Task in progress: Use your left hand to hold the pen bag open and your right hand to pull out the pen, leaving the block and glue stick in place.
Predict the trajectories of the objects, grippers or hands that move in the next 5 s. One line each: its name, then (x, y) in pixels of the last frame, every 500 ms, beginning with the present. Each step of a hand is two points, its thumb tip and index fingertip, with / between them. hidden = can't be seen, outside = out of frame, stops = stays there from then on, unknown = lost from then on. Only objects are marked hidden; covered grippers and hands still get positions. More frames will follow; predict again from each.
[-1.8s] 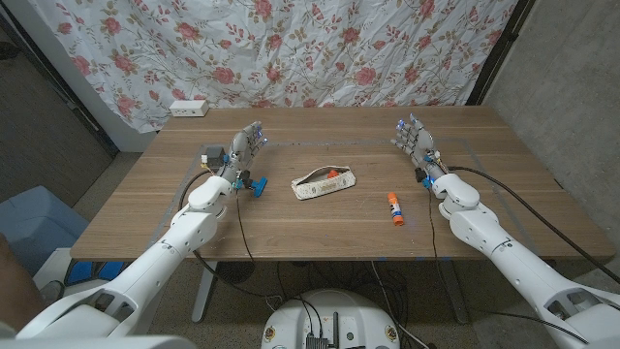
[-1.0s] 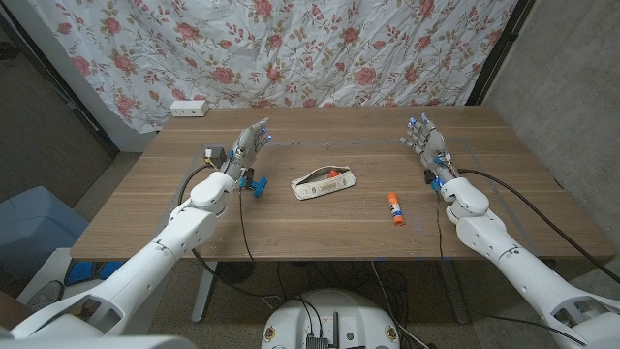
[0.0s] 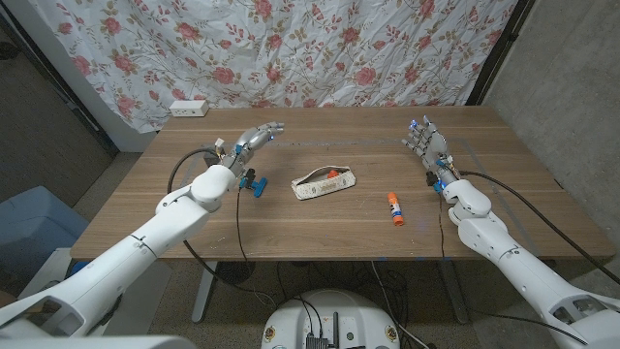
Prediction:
left robot hand: (284, 129)/(283, 125) (290, 138)/(288, 131) (294, 144)/(291, 138) (303, 153)/(300, 146) (311, 160)/(308, 152) (319, 166)/(315, 156) (325, 170)/(318, 161) (327, 171)/(318, 164) (329, 172)/(319, 166) (331, 173)/(320, 169) (332, 174)/(321, 172)

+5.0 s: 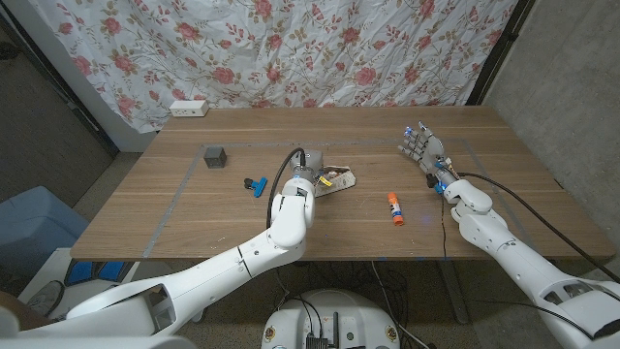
left robot hand: (332, 174)/(321, 172) (330, 175)/(319, 174) (329, 177)/(316, 175) (326, 178)/(314, 175) (325, 179)/(314, 176) (322, 181)/(313, 177) (319, 182)/(313, 177) (317, 185)/(314, 177) stops
right robot hand: (419, 122)/(408, 129) (419, 123)/(408, 129) (418, 123)/(407, 129) (417, 123)/(405, 129) (416, 122)/(405, 129) (416, 122)/(405, 129) (417, 122)/(406, 129) (414, 123)/(404, 130) (406, 123)/(398, 129) (396, 127)/(390, 127) (386, 132)/(382, 127)

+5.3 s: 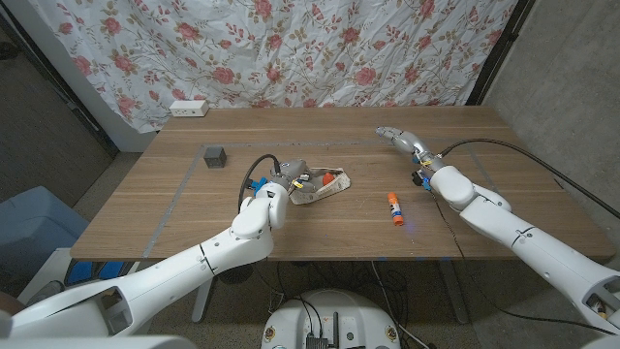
right robot hand: (379, 135)/(377, 129) (368, 138)/(373, 131) (361, 142)/(366, 133) (356, 146)/(358, 136) (349, 152)/(351, 141) (343, 158)/(344, 145) (338, 162)/(340, 149) (336, 166)/(337, 154) (333, 171)/(335, 159) (332, 173)/(334, 162) (331, 175)/(333, 166)

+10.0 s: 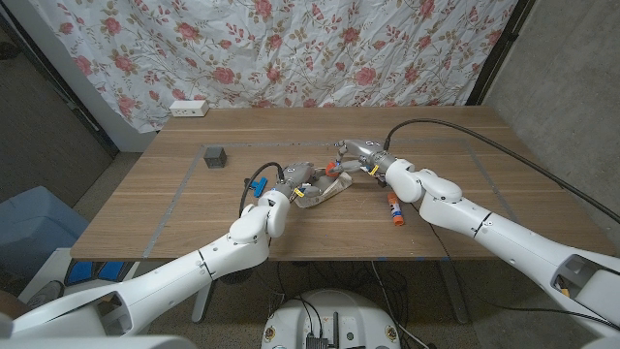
small red toy strawberry: (331, 169) (333, 165) (336, 161) (342, 156) (348, 152) (357, 149) (366, 147) (374, 146) (378, 148) (380, 151) (382, 154)
left robot hand: (320, 191)/(313, 181) (320, 188)/(316, 179) (322, 184)/(319, 174) (325, 177)/(321, 168) (327, 171)/(320, 161) (326, 166)/(318, 154) (320, 160)/(313, 148) (311, 153)/(304, 142) (302, 145)/(295, 137) (293, 139)/(286, 132) (284, 135)/(277, 130)
right robot hand: (331, 170)/(337, 162) (333, 165)/(339, 158) (335, 162)/(343, 155) (341, 158)/(348, 151) (347, 154)/(355, 147) (355, 150)/(363, 144) (364, 147)/(373, 141) (373, 146)/(382, 140) (377, 148)/(385, 143) (380, 151)/(388, 146) (382, 154)/(388, 149)

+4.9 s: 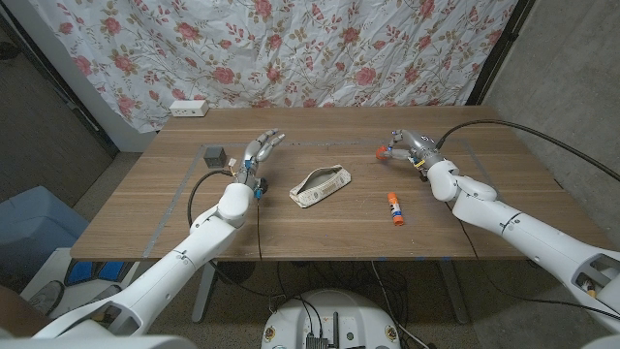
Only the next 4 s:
left robot hand: (285, 135)/(278, 130) (280, 136)/(273, 131) (277, 138)/(270, 134) (275, 141)/(267, 137) (273, 140)/(266, 136) (272, 140)/(266, 136) (271, 138)/(265, 134) (269, 135)/(264, 132) (263, 135)/(260, 131)
right robot hand: (382, 153)/(388, 148) (381, 157)/(387, 152) (379, 159)/(385, 153) (376, 161)/(384, 152) (374, 159)/(383, 148) (372, 158)/(382, 144) (370, 152)/(383, 138) (370, 143)/(383, 133) (371, 136)/(384, 128)

